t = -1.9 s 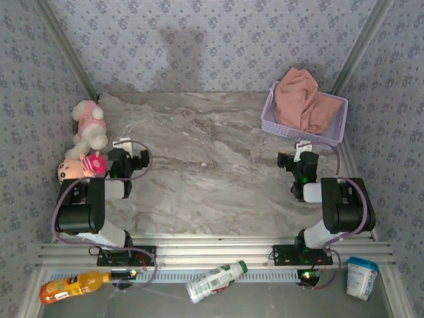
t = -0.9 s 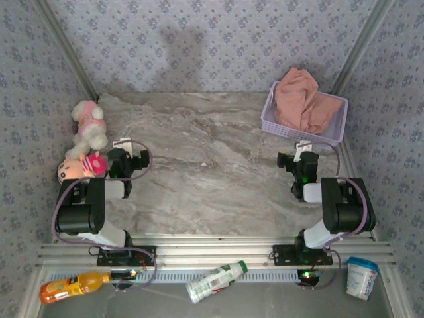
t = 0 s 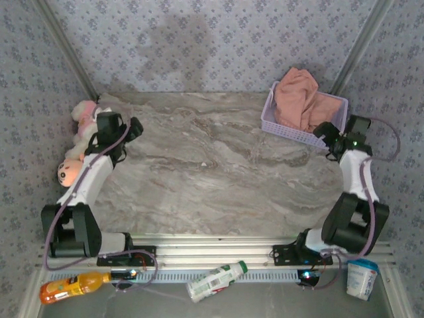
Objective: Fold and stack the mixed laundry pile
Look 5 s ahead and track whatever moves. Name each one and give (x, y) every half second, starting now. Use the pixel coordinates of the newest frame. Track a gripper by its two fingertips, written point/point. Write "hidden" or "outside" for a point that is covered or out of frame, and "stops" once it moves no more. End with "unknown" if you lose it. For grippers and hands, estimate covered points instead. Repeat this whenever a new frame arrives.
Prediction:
pink drawstring shorts: (302, 103) (302, 103) (301, 102) (284, 92) (250, 118) (224, 170) (224, 170) (225, 170) (223, 158) (193, 140) (187, 138)
robot's left gripper: (114, 136)/(135, 124) (158, 142)/(178, 132) (165, 142)/(186, 134) (153, 139)/(171, 127) (149, 139)/(167, 125) (157, 155)/(176, 143) (188, 172)/(205, 170) (184, 190)/(191, 190) (179, 165)/(179, 164) (157, 92)/(157, 92) (137, 158)/(158, 149)
robot's right gripper: (319, 131)/(336, 149) (309, 109)/(325, 123) (296, 109)/(298, 111) (298, 71)/(299, 72) (256, 68)/(256, 68) (254, 162)/(263, 166) (220, 145)/(235, 145) (227, 155)/(228, 155) (243, 124)/(243, 124) (253, 70)/(254, 70) (247, 134)/(256, 138)

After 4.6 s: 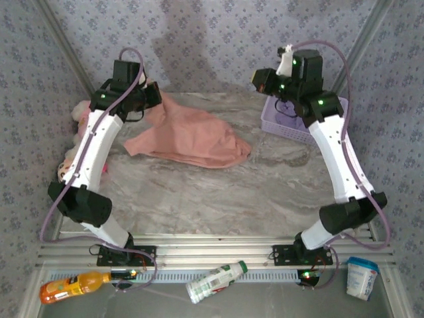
pink drawstring shorts: (185, 136) (187, 138) (189, 140) (196, 143) (199, 145) (195, 145) (193, 144) (203, 122) (201, 119) (208, 174) (208, 174)
robot's left gripper: (157, 96)/(157, 96) (136, 159)/(158, 150) (150, 171)/(170, 159) (160, 154)/(164, 153) (140, 119)/(152, 111) (142, 169)/(161, 160) (156, 167)/(156, 167) (147, 97)/(147, 97) (141, 106)/(142, 105) (146, 171)/(166, 160) (160, 207)/(172, 205)
robot's right gripper: (254, 76)/(254, 77) (241, 139)/(252, 144) (232, 156)/(234, 157) (253, 147)/(253, 147) (258, 159)/(258, 160) (256, 160)/(256, 160) (253, 158)/(254, 159) (263, 90)/(263, 90) (265, 122)/(265, 123) (261, 159)/(273, 168) (267, 178)/(280, 185)

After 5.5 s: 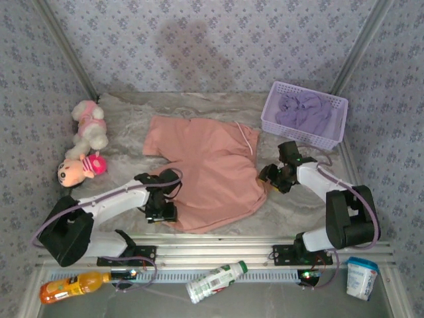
pink drawstring shorts: (207, 173) (203, 147) (199, 121) (195, 120) (192, 125) (192, 133) (204, 148) stops
robot's left gripper: (160, 222)/(172, 221) (166, 209)/(167, 209) (140, 110)/(140, 110) (116, 49)/(117, 49) (102, 40)/(102, 40) (136, 62)/(140, 59) (139, 107)/(159, 97) (173, 161)/(182, 156) (162, 171)/(170, 166) (154, 158)/(164, 154) (145, 160)/(167, 153)
robot's right gripper: (262, 179)/(273, 187) (266, 180)/(266, 180) (265, 97)/(265, 97) (281, 54)/(282, 54) (289, 72)/(290, 73) (261, 87)/(263, 90) (252, 98)/(265, 109) (259, 151)/(265, 154) (258, 156)/(259, 156) (262, 172)/(263, 172) (261, 171)/(278, 179)

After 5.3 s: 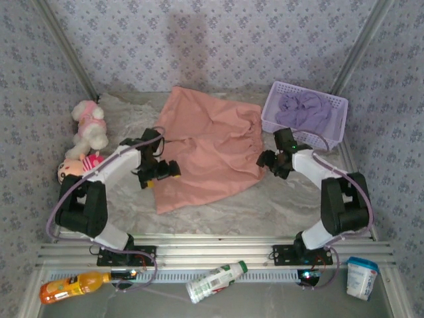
pink drawstring shorts: (207, 150) (207, 149) (208, 149) (206, 151) (204, 147) (208, 137) (210, 133) (210, 140) (209, 151) (213, 164) (217, 174)
robot's left gripper: (154, 185)/(175, 176) (157, 212)/(176, 204) (161, 209)/(173, 205) (159, 202)/(159, 202) (143, 153)/(144, 153) (169, 85)/(174, 84) (159, 102)/(179, 98) (180, 132)/(180, 132) (168, 170)/(168, 170) (170, 179)/(173, 177) (207, 164)/(207, 164)
robot's right gripper: (261, 164)/(276, 172) (266, 160)/(267, 161) (266, 167)/(266, 167) (259, 176)/(260, 176) (258, 181)/(259, 182) (262, 135)/(266, 140) (254, 115)/(265, 126) (236, 145)/(244, 150) (236, 157)/(248, 160) (246, 170)/(268, 173) (273, 175)/(290, 187)

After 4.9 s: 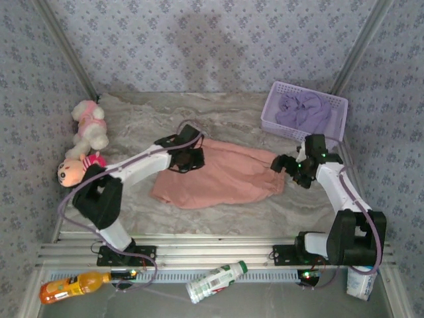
pink drawstring shorts: (217, 174) (216, 174) (214, 174) (226, 176) (229, 176) (224, 179) (218, 182) (216, 182) stops
robot's left gripper: (199, 165)/(199, 164) (206, 168)/(206, 168) (206, 171)/(206, 171) (215, 173)/(217, 173) (182, 187)/(182, 187) (185, 188)/(186, 188) (185, 188)/(185, 188) (151, 175)/(152, 175) (180, 173)/(194, 170) (200, 163)/(207, 163) (206, 166)/(207, 166)
robot's right gripper: (273, 169)/(293, 180) (260, 178)/(275, 189) (267, 179)/(268, 179) (284, 162)/(286, 162) (284, 161)/(286, 161) (254, 157)/(256, 156) (219, 167)/(221, 166) (197, 162)/(217, 160) (240, 161)/(254, 165) (249, 170)/(259, 174) (254, 166)/(264, 170)

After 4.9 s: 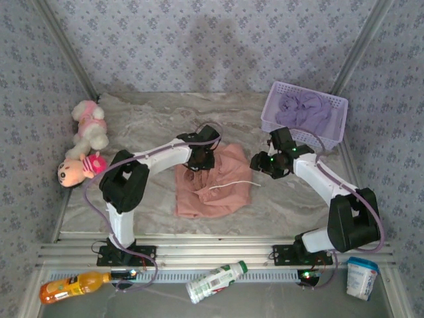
pink drawstring shorts: (214, 182) (213, 181) (199, 184) (198, 182) (198, 182) (194, 185) (194, 185) (198, 179) (205, 168) stops
robot's left gripper: (204, 166)/(206, 166) (198, 155)/(198, 155) (171, 179)/(171, 179) (172, 179)/(172, 179) (174, 169)/(174, 169) (161, 195)/(161, 194) (162, 180)/(162, 180) (174, 173)/(174, 173) (183, 134)/(196, 131) (208, 174)/(209, 174) (192, 192)/(193, 192)
robot's right gripper: (253, 166)/(263, 171) (254, 166)/(264, 170) (244, 162)/(255, 165) (214, 182)/(230, 180) (226, 190)/(243, 188) (226, 187)/(243, 186) (228, 171)/(234, 171) (225, 187)/(228, 186) (231, 174)/(240, 175) (227, 161)/(232, 162) (238, 164)/(242, 165)

